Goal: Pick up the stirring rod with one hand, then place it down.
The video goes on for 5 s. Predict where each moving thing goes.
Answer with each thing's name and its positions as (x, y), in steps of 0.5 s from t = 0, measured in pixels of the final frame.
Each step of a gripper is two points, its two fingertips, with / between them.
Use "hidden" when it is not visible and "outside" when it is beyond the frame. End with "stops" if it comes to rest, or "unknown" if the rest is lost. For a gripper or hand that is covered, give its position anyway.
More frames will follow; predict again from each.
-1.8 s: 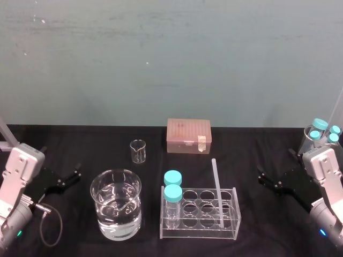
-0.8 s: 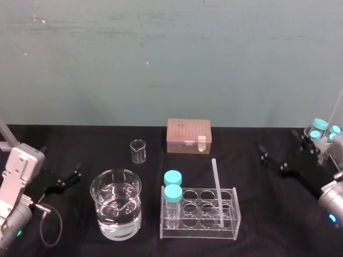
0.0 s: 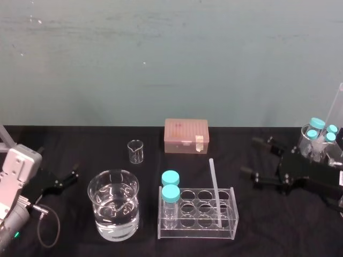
white plastic stirring rod: (215, 193) (215, 193) (215, 193) (215, 193) (217, 194) (219, 195) (224, 180) (233, 140) (243, 100) (246, 83) (245, 82)
robot's right gripper: (240, 169)/(251, 143) (216, 188)/(226, 161) (203, 189)/(213, 164) (202, 188)/(212, 163) (203, 182)/(210, 167) (208, 177)/(210, 173) (210, 174)/(211, 171) (237, 100)/(239, 98) (249, 62)/(251, 61) (243, 57)/(245, 56) (244, 57)/(246, 56)

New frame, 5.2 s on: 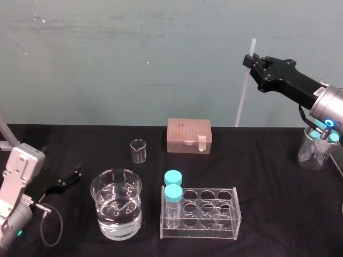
white plastic stirring rod: (245, 82) (245, 82) (245, 82) (245, 82) (244, 82) (243, 82) (242, 82) (247, 83) (252, 110) (246, 155) (238, 170)
robot's right gripper: (244, 57)/(246, 56) (244, 57)/(246, 56) (244, 57)/(246, 56) (244, 57)/(246, 56) (244, 57)/(246, 56) (244, 57)/(246, 56) (244, 57)/(246, 56) (248, 50)/(250, 49) (258, 82)/(260, 80) (246, 136)/(247, 134) (235, 148)/(236, 146)

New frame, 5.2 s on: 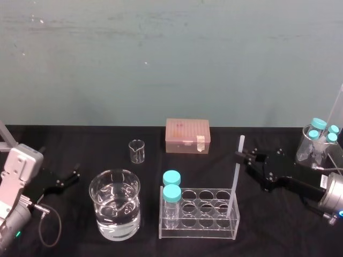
white plastic stirring rod: (235, 176) (231, 183) (230, 187) (234, 189) (238, 191) (240, 192) (242, 198) (244, 209) (244, 212) stops
robot's right gripper: (234, 153)/(235, 151) (229, 163)/(230, 161) (226, 167)/(227, 165) (224, 171)/(226, 169) (222, 173)/(225, 168) (217, 178)/(227, 162) (219, 173)/(232, 152) (244, 104)/(265, 84) (267, 83)/(297, 80) (255, 113)/(284, 113) (255, 114)/(284, 114)

